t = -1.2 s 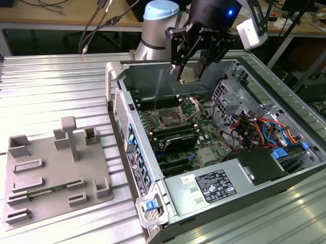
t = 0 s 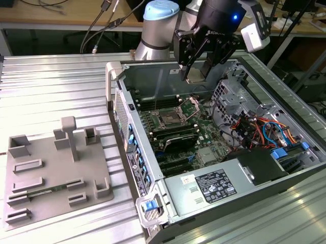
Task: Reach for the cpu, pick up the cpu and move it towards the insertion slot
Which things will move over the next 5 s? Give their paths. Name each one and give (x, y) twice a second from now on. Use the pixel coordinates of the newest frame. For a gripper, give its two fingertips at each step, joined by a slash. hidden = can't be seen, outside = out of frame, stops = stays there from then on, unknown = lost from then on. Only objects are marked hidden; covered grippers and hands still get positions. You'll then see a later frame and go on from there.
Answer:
square silver CPU chip: (195, 76) (194, 74) (192, 72) (191, 71) (188, 71) (186, 71) (185, 72) (183, 73) (182, 73) stops
gripper: (200, 78)/(183, 79) (200, 76)/(183, 77) (198, 74)/(182, 75) (196, 74)/(180, 75) (194, 73)/(178, 74) (191, 73)/(176, 74) (191, 74)/(175, 75) (189, 75)/(174, 76) (187, 76)/(172, 77) stops

